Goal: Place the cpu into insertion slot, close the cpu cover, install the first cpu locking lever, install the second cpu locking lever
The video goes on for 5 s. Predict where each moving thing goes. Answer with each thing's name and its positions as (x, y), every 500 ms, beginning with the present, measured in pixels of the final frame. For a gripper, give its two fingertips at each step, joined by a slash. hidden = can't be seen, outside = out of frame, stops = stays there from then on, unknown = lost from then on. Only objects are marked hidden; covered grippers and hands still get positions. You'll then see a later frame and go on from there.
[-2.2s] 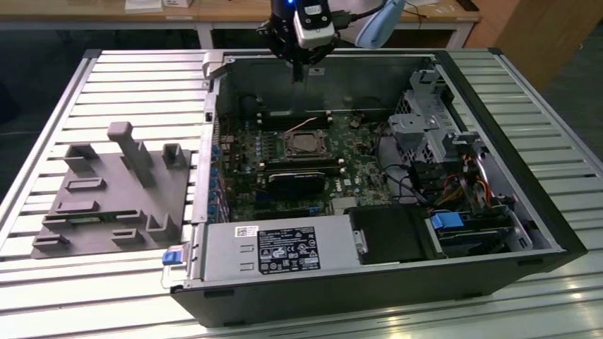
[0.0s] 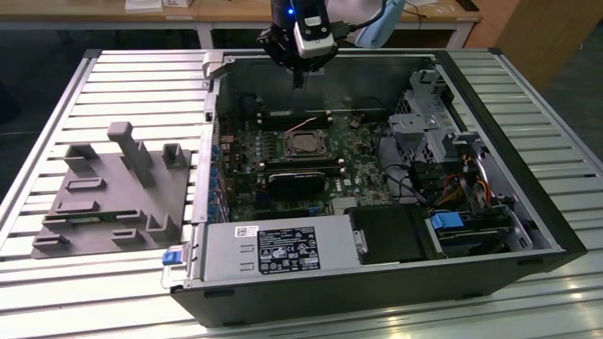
gripper: (300, 91)/(300, 91) (300, 91)/(300, 91) (300, 92)/(300, 92) (300, 94)/(300, 94) (301, 97)/(301, 97) (302, 99)/(302, 99) (303, 101)/(303, 101) (304, 103)/(303, 103) (304, 106)/(304, 105) stops

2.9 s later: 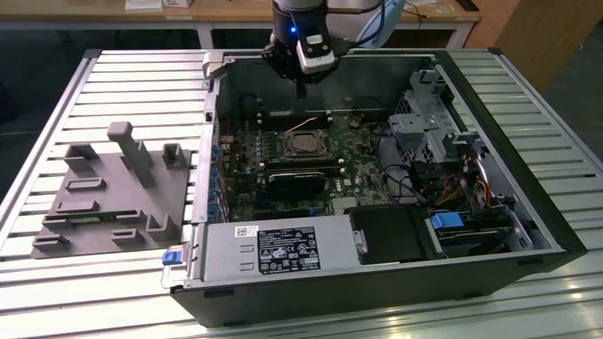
gripper: (302, 101)/(302, 101) (303, 103)/(303, 103) (304, 105)/(304, 105) (305, 107)/(305, 107) (306, 108)/(306, 108) (307, 109)/(307, 109) (308, 111)/(308, 111) (307, 114)/(307, 114) stops

